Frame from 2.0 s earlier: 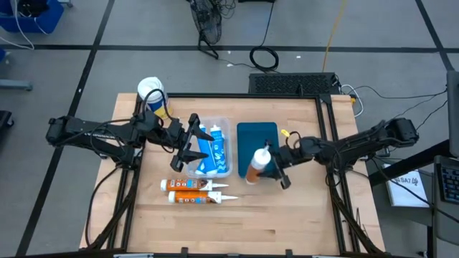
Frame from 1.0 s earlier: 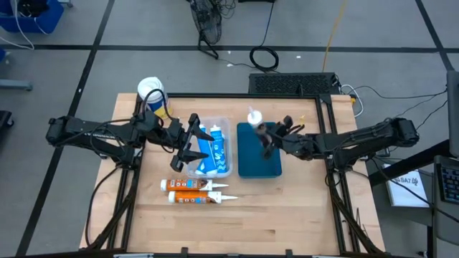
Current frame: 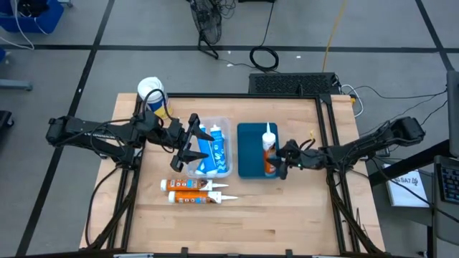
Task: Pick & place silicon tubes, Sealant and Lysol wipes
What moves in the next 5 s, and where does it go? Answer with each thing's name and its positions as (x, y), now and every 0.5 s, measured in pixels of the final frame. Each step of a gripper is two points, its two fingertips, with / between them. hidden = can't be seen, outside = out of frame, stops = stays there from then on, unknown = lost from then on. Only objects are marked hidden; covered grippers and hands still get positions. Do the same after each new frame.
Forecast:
robot's left gripper: (216, 141)/(211, 156) (216, 141)/(211, 156) (216, 141)/(211, 156) (216, 141)/(211, 156) (216, 141)/(211, 156) (216, 144)/(210, 159) (216, 160)/(211, 174) (216, 176)/(213, 189) (214, 193)/(212, 206) (212, 193)/(211, 207) (179, 189)/(182, 201)
robot's right gripper: (265, 158)/(267, 152) (266, 159)/(270, 152) (266, 160)/(270, 152) (266, 160)/(269, 151) (264, 167)/(266, 156) (271, 189)/(267, 176) (280, 185)/(276, 171) stops

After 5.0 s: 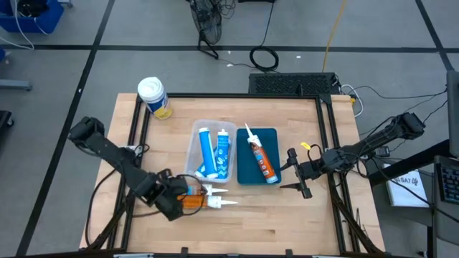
orange sealant tube: (192, 190) (191, 189) (199, 188) (205, 192) (215, 197) (237, 194) (252, 194) (255, 183) (255, 181) (255, 178) (257, 176)
orange sealant tube: (199, 201) (199, 201) (199, 202) (199, 207) (200, 213) (201, 222) (202, 231) (203, 237) stops
robot's left gripper: (179, 189)/(182, 201) (173, 180)/(176, 192) (181, 182)/(185, 193) (183, 190)/(184, 199) (195, 189)/(195, 200) (218, 178)/(218, 190) (240, 184)/(239, 195) (244, 175)/(242, 186) (245, 171)/(243, 183) stops
robot's right gripper: (279, 186)/(275, 173) (279, 186)/(275, 173) (280, 186)/(276, 172) (281, 185)/(277, 172) (281, 185)/(277, 171) (281, 185)/(277, 172) (273, 185)/(270, 172) (265, 181)/(264, 163) (257, 194)/(253, 174) (252, 185)/(250, 172) (253, 183)/(252, 170)

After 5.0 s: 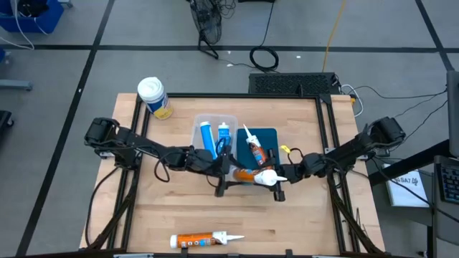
orange sealant tube: (257, 176) (263, 160) (259, 165) (253, 161) (250, 158) (247, 155) stops
robot's left gripper: (246, 168)/(244, 183) (246, 168)/(244, 183) (246, 168)/(244, 182) (245, 168)/(243, 182) (245, 168)/(243, 182) (245, 169)/(243, 182) (237, 191)/(232, 203) (221, 218)/(218, 232) (207, 235)/(205, 249) (202, 232)/(202, 245) (200, 225)/(200, 238)
robot's right gripper: (253, 183)/(252, 170) (260, 165)/(260, 154) (254, 169)/(254, 160) (248, 168)/(249, 156) (247, 163)/(250, 147) (246, 156)/(251, 140) (250, 183)/(246, 165) stops

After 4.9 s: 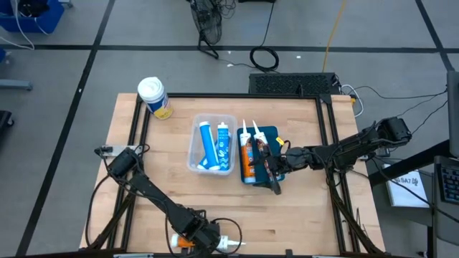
orange sealant tube: (204, 242) (199, 219) (198, 212) (200, 214) (207, 210) (216, 204) (225, 196) (232, 181) (238, 166) stops
robot's left gripper: (201, 230)/(200, 243) (194, 206)/(196, 218) (193, 204)/(196, 216) (195, 206)/(196, 216) (209, 204)/(208, 216) (194, 169)/(197, 181) (229, 188)/(225, 200) (246, 167)/(241, 178) (247, 163)/(243, 175) (250, 162)/(246, 174) (250, 165)/(245, 177)
robot's right gripper: (250, 184)/(247, 165) (251, 184)/(247, 165) (251, 184)/(247, 165) (251, 184)/(247, 165) (254, 183)/(250, 165) (256, 176)/(255, 158) (255, 178)/(253, 160) (252, 181)/(249, 162) (252, 173)/(250, 153) (238, 176)/(237, 155) (234, 172)/(233, 159)

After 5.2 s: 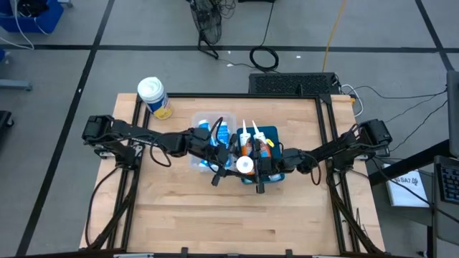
orange sealant tube: (242, 166) (249, 162) (265, 149) (263, 151) (261, 152) (253, 153) (261, 154) stops
robot's left gripper: (250, 165)/(246, 176) (237, 153)/(230, 173) (225, 157)/(219, 171) (225, 157)/(219, 171) (223, 158)/(218, 171) (223, 159)/(217, 171) (220, 160)/(214, 173) (216, 158)/(210, 171) (193, 147)/(190, 158) (184, 142)/(183, 153) (184, 142)/(183, 153)
robot's right gripper: (234, 172)/(233, 161) (243, 170)/(242, 160) (258, 162)/(259, 155) (256, 168)/(257, 160) (255, 168)/(257, 161) (254, 170)/(256, 156) (262, 174)/(259, 155) (288, 169)/(281, 149) (288, 162)/(286, 142) (289, 155)/(290, 136) (289, 158)/(290, 138)

